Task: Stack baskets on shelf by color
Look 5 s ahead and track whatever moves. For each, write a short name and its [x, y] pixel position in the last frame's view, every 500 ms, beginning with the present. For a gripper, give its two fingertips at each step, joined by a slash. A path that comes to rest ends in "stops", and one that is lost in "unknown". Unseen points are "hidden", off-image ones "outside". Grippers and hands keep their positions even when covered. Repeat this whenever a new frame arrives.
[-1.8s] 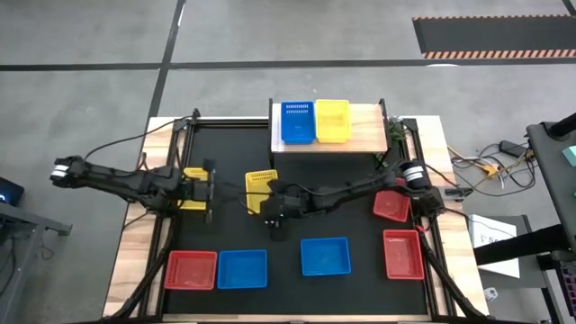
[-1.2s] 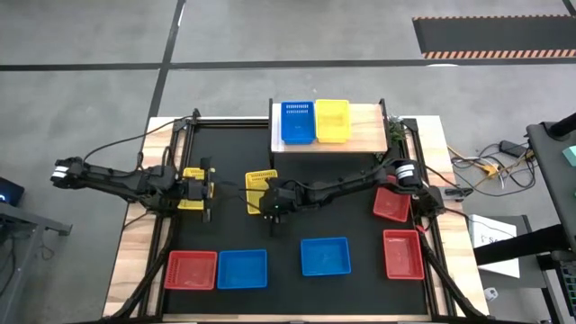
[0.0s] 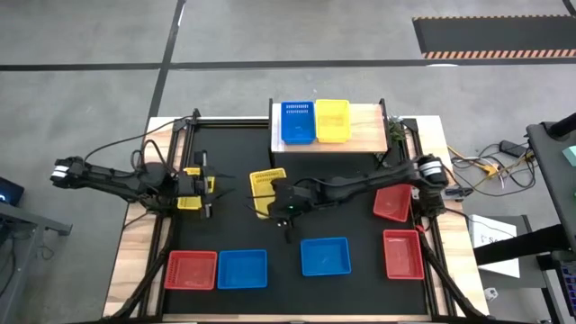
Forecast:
yellow plastic basket: [269, 193] [289, 172] [308, 151] [328, 130] [332, 116] stops
right gripper: [277, 193]/[281, 195] [298, 174]/[301, 176] [318, 155]/[322, 156] [338, 135]/[342, 137] [343, 118]/[347, 120] [343, 117]/[347, 119] [343, 120]/[347, 121] [343, 121]/[348, 122] stops

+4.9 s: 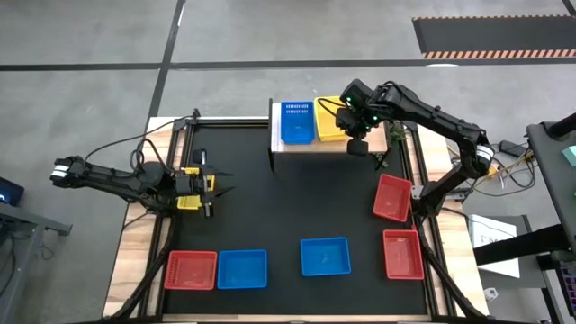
red plastic basket: [392, 197] [392, 197] [392, 197] [392, 197] [392, 197] [392, 197] [392, 197] [392, 197] [392, 196] [390, 198] [376, 205]
left gripper: [235, 176]/[236, 187] [235, 176]/[236, 187] [236, 176]/[237, 188] [238, 176]/[238, 188] [252, 187]/[252, 197] [272, 209]/[271, 218] [285, 213]/[284, 223] [287, 213]/[285, 224] [285, 211]/[281, 225] [280, 206]/[276, 220] [275, 201]/[273, 216]
right gripper: [347, 120]/[352, 121] [343, 120]/[352, 121] [343, 120]/[353, 122] [343, 120]/[354, 123] [341, 141]/[347, 152] [335, 192]/[338, 208] [349, 212]/[358, 225] [370, 205]/[366, 213] [379, 200]/[372, 205] [375, 203]/[372, 205] [365, 212]/[362, 214]

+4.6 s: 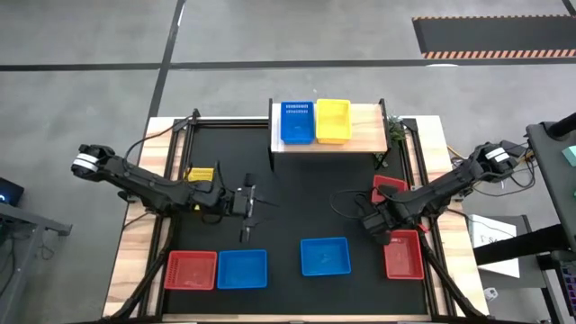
red plastic basket: [389, 198] [373, 207] [355, 203] [357, 154] [369, 123] [373, 117] [371, 119] stops
left gripper: [279, 205]/[275, 219] [274, 200]/[273, 215] [267, 189]/[266, 204] [262, 187]/[261, 202] [262, 187]/[261, 202] [262, 187]/[261, 202] [263, 187]/[262, 202] [264, 187]/[263, 202] [267, 191]/[265, 204] [274, 199]/[272, 212] [290, 214]/[288, 225]
right gripper: [374, 203]/[372, 205] [363, 214]/[360, 216] [363, 222]/[360, 225] [356, 176]/[354, 179] [360, 138]/[357, 141] [359, 126]/[357, 128] [356, 126]/[353, 128] [355, 126]/[351, 128] [357, 125]/[349, 128] [354, 136]/[345, 140] [345, 164]/[340, 169]

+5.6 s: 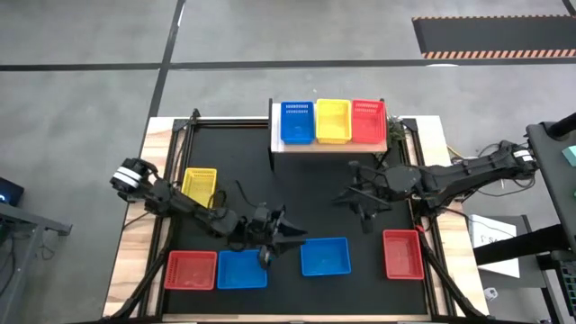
red plastic basket: [191, 270] [191, 270] [191, 270] [191, 270] [191, 270] [191, 270] [191, 270] [191, 270] [191, 267] [190, 259] [210, 244]
left gripper: [308, 232]/[306, 242] [273, 256]/[271, 269] [230, 272]/[227, 287] [198, 274]/[194, 290] [181, 274]/[179, 291] [177, 277]/[176, 292] [178, 277]/[176, 292] [180, 282]/[179, 289] [185, 282]/[185, 286] [189, 273]/[191, 276] [212, 255]/[213, 258]
right gripper: [334, 197]/[333, 204] [333, 196]/[332, 202] [332, 195]/[332, 200] [326, 186]/[328, 191] [322, 181]/[324, 187] [323, 180]/[325, 185] [323, 182]/[325, 187] [323, 182]/[325, 187] [323, 182]/[325, 187] [322, 183]/[325, 189] [320, 181]/[324, 197]

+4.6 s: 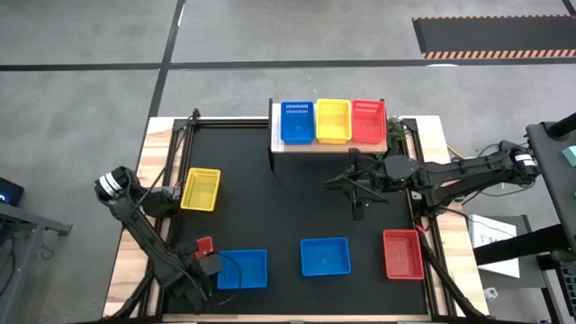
red plastic basket: [190, 257] [215, 240] [248, 230] [263, 238] [263, 238] [263, 237] [264, 237] [265, 237] [265, 251] stops
left gripper: [190, 271]/[192, 274] [217, 251]/[219, 254] [249, 248]/[251, 250] [262, 256]/[263, 259] [262, 256]/[263, 258] [262, 255]/[263, 258] [263, 254]/[264, 257] [264, 255]/[265, 257] [262, 268]/[262, 271] stops
right gripper: [322, 183]/[325, 189] [320, 181]/[324, 199] [296, 186]/[301, 212] [294, 202]/[301, 219] [294, 202]/[301, 219] [294, 202]/[301, 219] [294, 202]/[302, 219] [294, 202]/[302, 220] [283, 218]/[296, 239] [269, 227]/[286, 251] [270, 234]/[284, 256]

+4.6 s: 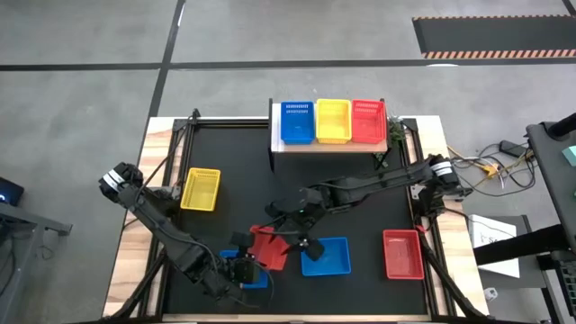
red plastic basket: [267, 248] [268, 248] [269, 243] [275, 229] [291, 212] [314, 186] [340, 154] [366, 121] stops
left gripper: [262, 265]/[261, 268] [262, 265]/[261, 268] [265, 261]/[262, 270] [266, 254]/[264, 269] [269, 252]/[267, 267] [272, 251]/[271, 265] [273, 250]/[272, 264] [275, 249]/[272, 262] stops
right gripper: [266, 229]/[284, 253] [271, 235]/[284, 256] [276, 238]/[284, 251] [285, 227]/[289, 231] [302, 209]/[305, 213] [326, 185]/[329, 188] [352, 155]/[355, 157] [377, 125]/[381, 127] [382, 122]/[385, 123] [380, 121]/[389, 124] [377, 123]/[388, 126]

